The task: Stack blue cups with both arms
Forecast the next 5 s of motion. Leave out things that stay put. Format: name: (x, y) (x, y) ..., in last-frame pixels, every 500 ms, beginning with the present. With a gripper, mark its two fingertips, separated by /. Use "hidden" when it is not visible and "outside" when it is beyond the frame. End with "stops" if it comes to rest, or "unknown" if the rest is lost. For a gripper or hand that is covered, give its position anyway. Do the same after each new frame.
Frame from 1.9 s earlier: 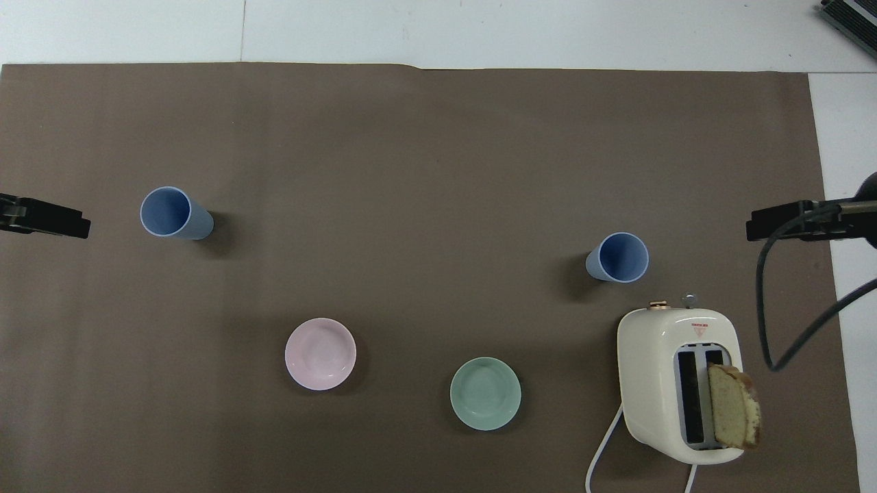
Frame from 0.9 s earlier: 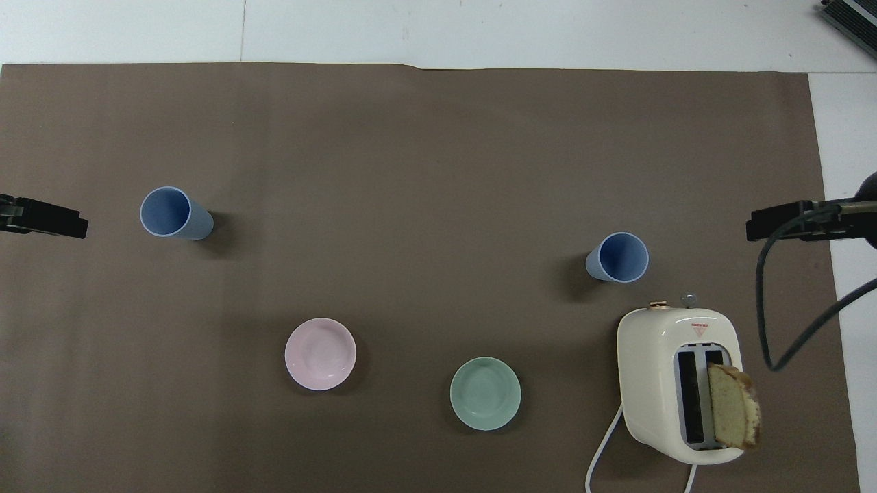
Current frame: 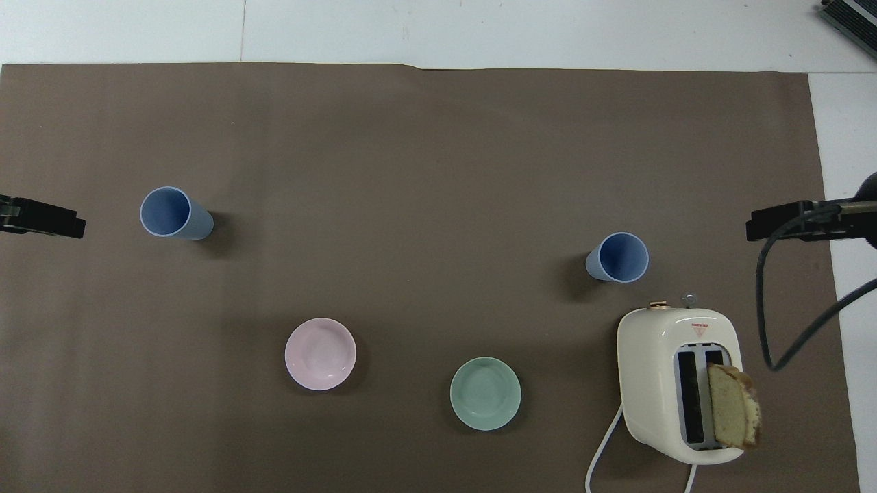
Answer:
robot's left gripper: (74, 227)/outside (74, 227)/outside (74, 227)/outside (74, 227)/outside (73, 227)/outside (69, 227)/outside (81, 223)/(8, 216) (108, 222)/(42, 218) (134, 212)/(74, 209) (158, 208)/(102, 204) (164, 209)/(112, 206)

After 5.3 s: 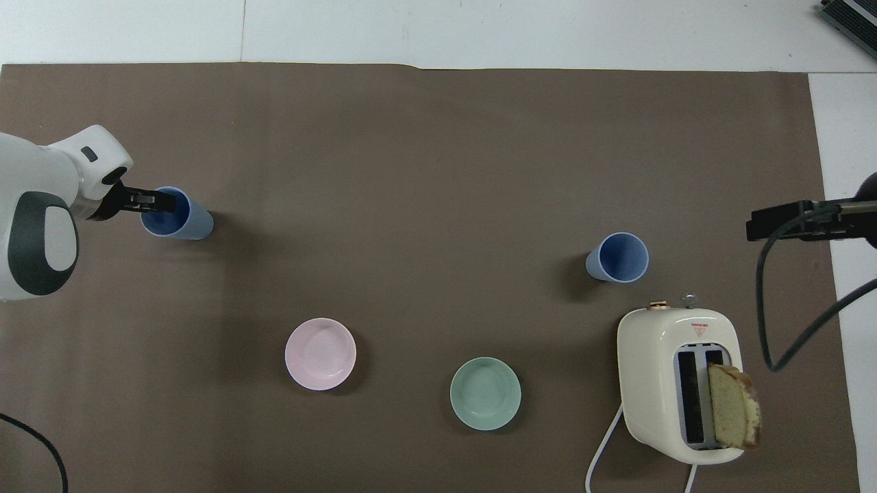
blue cup: (175, 214) (176, 213) (199, 202) (264, 201) (341, 220) (381, 235) (386, 241) stops
blue cup: (618, 257) (618, 257) (618, 257) (618, 257) (618, 257) (618, 257) (618, 257) (618, 257) (618, 257) (617, 252) (601, 230)
robot's left gripper: (167, 205)/(123, 202) (157, 210)/(148, 209) (171, 197)/(168, 196) (247, 199)/(245, 199) (326, 222)/(323, 222) (370, 237)/(367, 237) (379, 237)/(350, 238) (320, 227)/(262, 229) (170, 217)/(101, 215) (114, 214)/(44, 210) (91, 218)/(16, 213)
robot's right gripper: (834, 230)/(753, 231) (834, 229)/(753, 231) (834, 229)/(753, 231) (834, 229)/(753, 231) (832, 231)/(751, 232) (774, 242)/(704, 243) (728, 244)/(668, 245) (683, 238)/(631, 240) (668, 248)/(622, 250) (645, 249)/(637, 250) (634, 233)/(631, 233)

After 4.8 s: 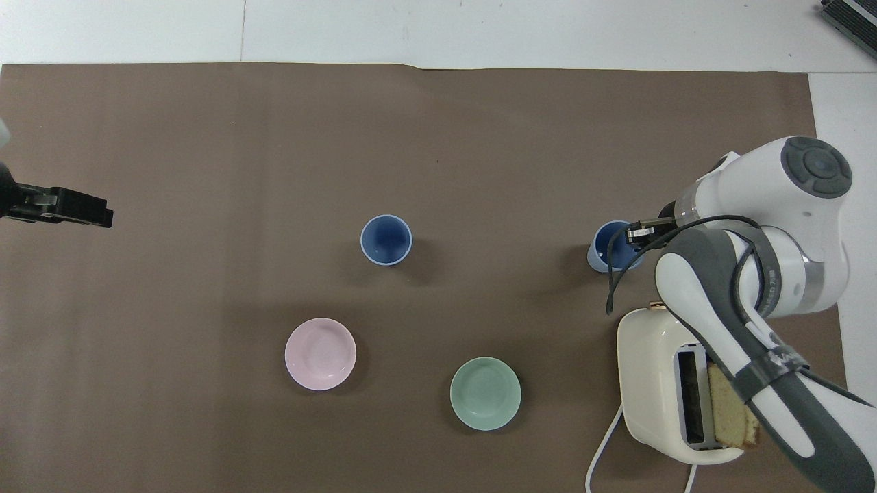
blue cup: (615, 246) (585, 213) (505, 200) (426, 193) (385, 215) (375, 226) (374, 228) (382, 235) stops
robot's left gripper: (103, 217)/(31, 213) (87, 227)/(12, 223) stops
robot's right gripper: (639, 247)/(636, 247) (613, 215)/(610, 215) (535, 202)/(531, 202) (459, 197)/(455, 196) (416, 218)/(413, 218) (408, 229)/(405, 228) (402, 230)/(399, 230) (408, 237)/(405, 237) (420, 236)/(388, 234) (459, 229)/(402, 226) (578, 194)/(512, 195)

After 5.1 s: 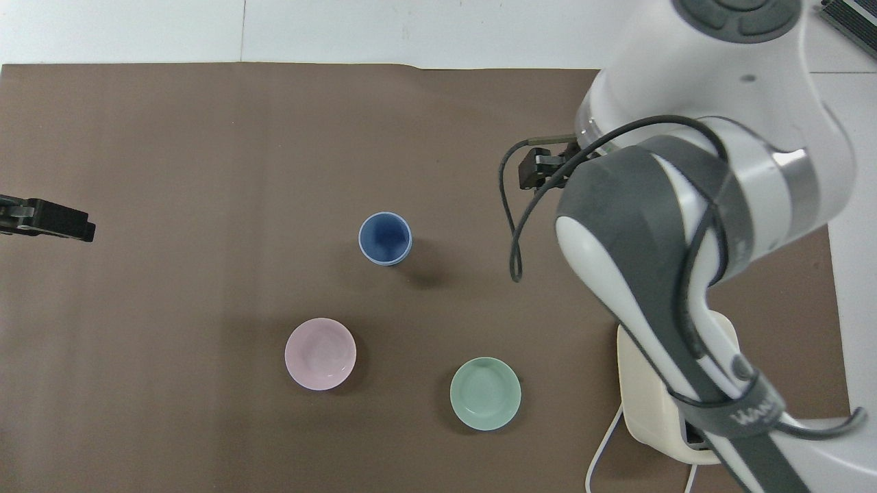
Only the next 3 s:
robot's right gripper: (609, 189)/(541, 191) (706, 186)/(631, 189) (758, 203)/(683, 207) (790, 213)/(717, 218) stops

